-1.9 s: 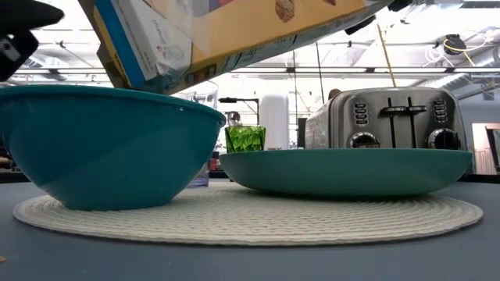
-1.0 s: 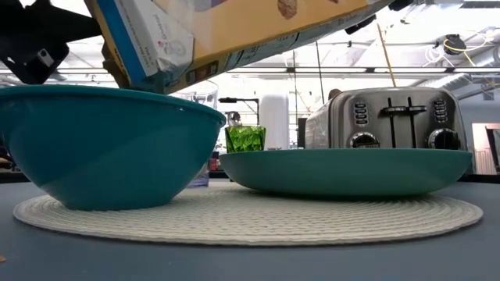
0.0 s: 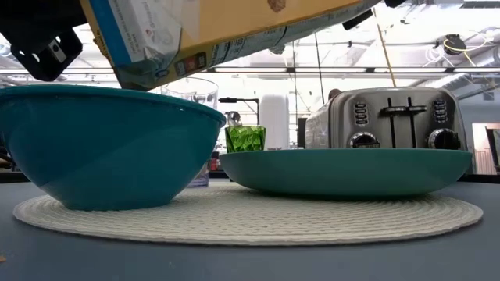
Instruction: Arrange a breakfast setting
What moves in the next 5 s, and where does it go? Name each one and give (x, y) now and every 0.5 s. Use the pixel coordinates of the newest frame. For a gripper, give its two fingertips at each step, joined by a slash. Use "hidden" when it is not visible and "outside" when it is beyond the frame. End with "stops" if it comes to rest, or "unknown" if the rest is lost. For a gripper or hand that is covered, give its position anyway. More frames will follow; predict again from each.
yellow Raisin Nut Bran cereal box: (212, 17) (219, 16) (221, 16) (224, 19) (226, 21) (223, 21) (219, 22) (219, 22) (227, 19) (231, 13) (228, 17)
robot's left gripper: (104, 12)/outside (111, 14)/outside (120, 20)/outside (119, 21)/outside (119, 20)/outside (119, 21)/outside (120, 22)/outside (120, 21)/outside (127, 5)/outside (132, 14)/outside (123, 13)/outside
robot's right gripper: outside/(333, 3) outside/(337, 3) outside/(343, 4) outside/(348, 6) outside outside/(348, 10) outside/(339, 9) outside/(338, 10) outside outside outside/(355, 8)

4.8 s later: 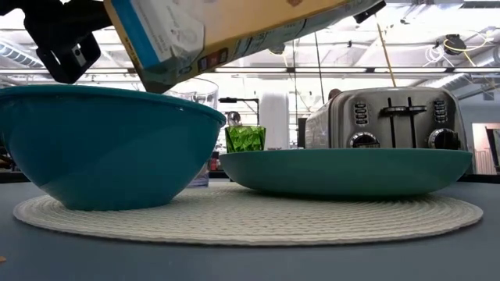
yellow Raisin Nut Bran cereal box: (228, 15) (229, 21) (230, 27) (227, 23) (227, 21) (228, 22) (228, 23) (226, 19) (221, 7) (198, 2) hidden
robot's left gripper: (131, 14)/outside (122, 11)/outside (122, 13)/outside (121, 12)/outside (122, 14)/outside (122, 14)/outside (121, 14)/outside (122, 12)/outside outside outside outside
robot's right gripper: outside outside/(351, 1) outside/(352, 6) outside outside/(351, 1) outside outside/(352, 5) outside/(350, 1) outside outside outside

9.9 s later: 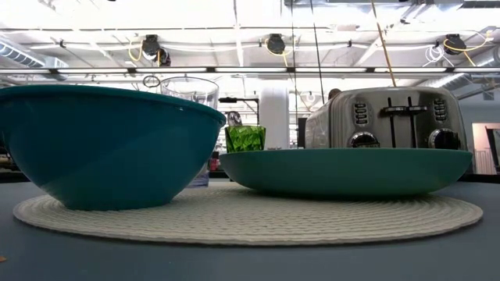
yellow Raisin Nut Bran cereal box: hidden hidden hidden hidden hidden hidden hidden hidden (206, 1) (177, 30) (148, 69)
robot's left gripper: outside outside outside outside outside outside outside outside outside (157, 10)/(165, 8) (136, 81)/(145, 81)

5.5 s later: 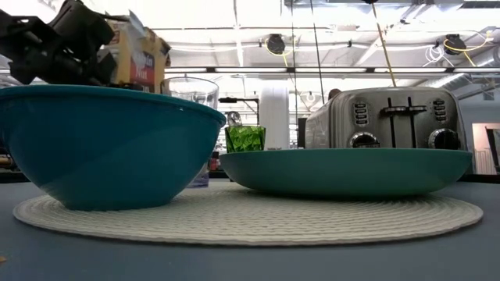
yellow Raisin Nut Bran cereal box: (130, 98) (129, 108) stops
robot's left gripper: (121, 109)/(131, 109) (119, 119)/(129, 119) (120, 121)/(129, 121) (120, 121)/(130, 121) (118, 121)/(132, 121) (114, 121)/(136, 121) (111, 121)/(139, 121) (111, 121)/(140, 121) (111, 119)/(139, 119) (110, 115)/(138, 114) (113, 95)/(141, 91)

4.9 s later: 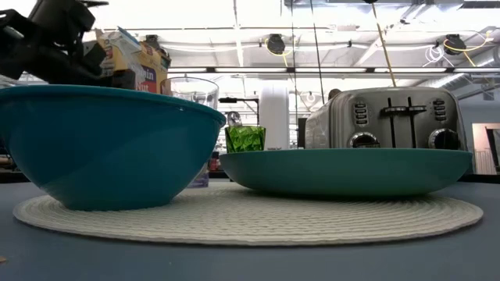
robot's left gripper: (111, 102)/(139, 98) (116, 73)/(143, 65) (114, 62)/(140, 53) (115, 37)/(142, 29) (110, 9)/outside outside outside (145, 13)/outside (148, 20)/outside (148, 19)/outside (149, 17)/outside
robot's right gripper: outside outside outside outside outside outside outside outside/(324, 1) (316, 35)/(340, 39) (321, 68)/(346, 73) (321, 70)/(344, 82)

